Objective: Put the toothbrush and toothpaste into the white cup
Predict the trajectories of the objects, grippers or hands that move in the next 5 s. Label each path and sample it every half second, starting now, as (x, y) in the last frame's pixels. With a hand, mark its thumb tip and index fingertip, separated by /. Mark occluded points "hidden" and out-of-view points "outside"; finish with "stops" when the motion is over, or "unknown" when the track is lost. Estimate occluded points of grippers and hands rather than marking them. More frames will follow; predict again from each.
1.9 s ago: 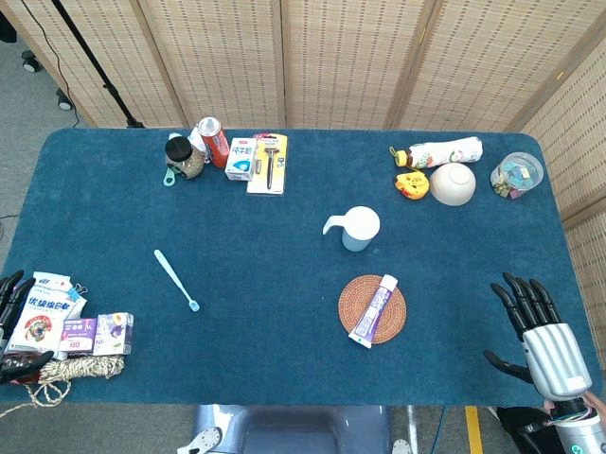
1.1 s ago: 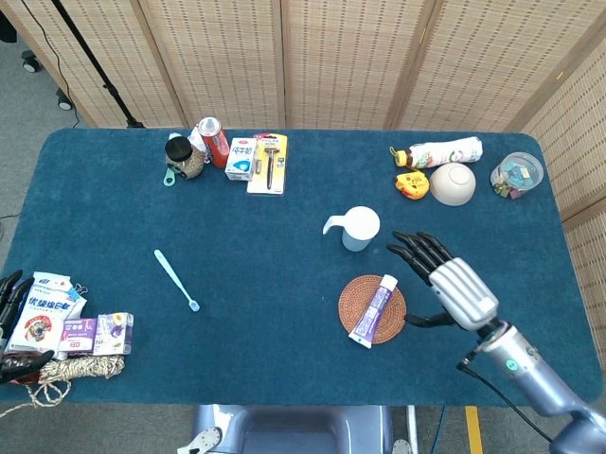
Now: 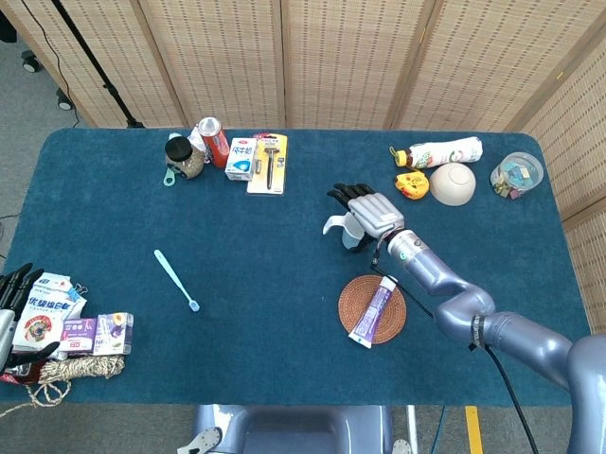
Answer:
white cup with handle: (357, 229) (357, 229) (352, 231) (331, 242) (293, 259) (276, 265) stops
left robot hand: (57, 344)/(43, 270) (59, 344)/(44, 270) (61, 344)/(46, 271) (62, 346)/(50, 272) (61, 346)/(48, 272) (59, 346)/(45, 272) (60, 347)/(47, 274) (63, 349)/(51, 275) (72, 340)/(64, 267) (92, 320)/(96, 253) (136, 301)/(153, 253)
right robot hand: (352, 250)/(328, 193) (357, 248)/(335, 193) (353, 248)/(338, 202) (333, 259)/(319, 222) (298, 278)/(280, 241) (282, 285)/(264, 247) (283, 284)/(265, 244) (288, 283)/(264, 237) (347, 276)/(320, 218) (439, 282)/(427, 213) (467, 315)/(468, 249)

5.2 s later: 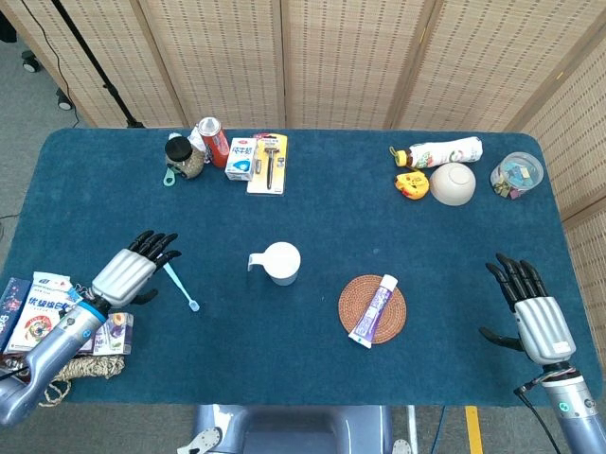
light blue toothbrush: (176, 280) (176, 280) (176, 280) (176, 280) (178, 279) (178, 273) (189, 263) (228, 267) (265, 264) (276, 258) (279, 249)
left robot hand: (156, 292)/(180, 253) (164, 285)/(183, 259) (172, 285)/(185, 269) (176, 283)/(186, 274) (178, 283)/(185, 277) (178, 279)/(184, 272) (189, 272)/(194, 262) (222, 278)/(234, 259) (265, 274)/(271, 261) (276, 264)/(279, 253) (266, 263)/(275, 217)

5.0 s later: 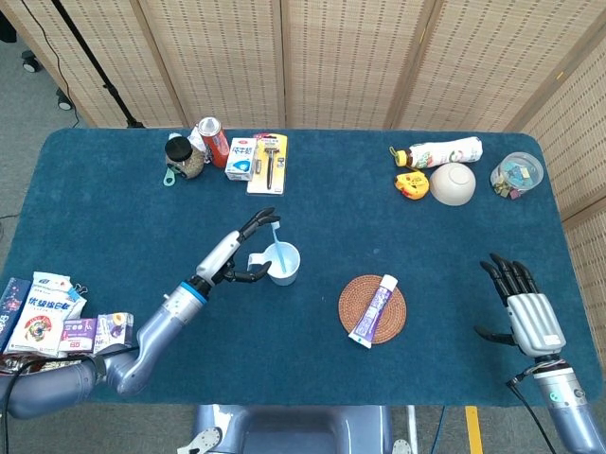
purple toothpaste tube: (373, 311) (373, 311) (373, 311) (373, 311) (373, 311) (373, 311) (377, 312) (378, 315) (370, 312) (360, 311) (350, 288)
left robot hand: (270, 263)/(279, 219) (203, 266)/(205, 205) (95, 291)/(87, 229) (60, 311)/(45, 249) (64, 317)/(53, 254) (67, 317)/(57, 255) (70, 318)/(62, 255) (72, 318)/(65, 256) stops
right robot hand: (475, 328)/(480, 263) (465, 330)/(447, 272) (431, 329)/(388, 288) (404, 335)/(355, 303) (381, 327)/(345, 305) (377, 326)/(347, 315) (381, 327)/(351, 319) (383, 331)/(351, 322) (380, 333)/(349, 315) (376, 326)/(359, 305) (369, 302)/(356, 278)

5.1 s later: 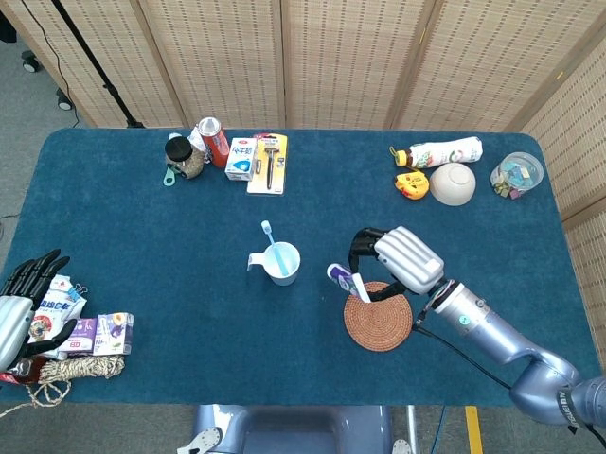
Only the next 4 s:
light blue toothbrush: (276, 250) (276, 250) (276, 250) (276, 250) (276, 250) (275, 250) (269, 255) stops
purple toothpaste tube: (347, 282) (320, 269) (286, 261) (276, 257) (278, 256) (282, 260) (279, 263) stops
left robot hand: (75, 320)/(69, 258) (77, 320)/(72, 259) (76, 320)/(71, 257) (77, 320)/(73, 258) (80, 320)/(77, 259) (83, 321)/(81, 260) (84, 322)/(84, 261) (85, 323)/(84, 262) (72, 324)/(65, 263)
right robot hand: (367, 297)/(355, 271) (336, 283)/(325, 253) (294, 275)/(288, 248) (280, 270)/(276, 244) (280, 268)/(278, 244) (284, 271)/(283, 248) (287, 272)/(283, 248) (291, 265)/(284, 239) (359, 252)/(350, 198)

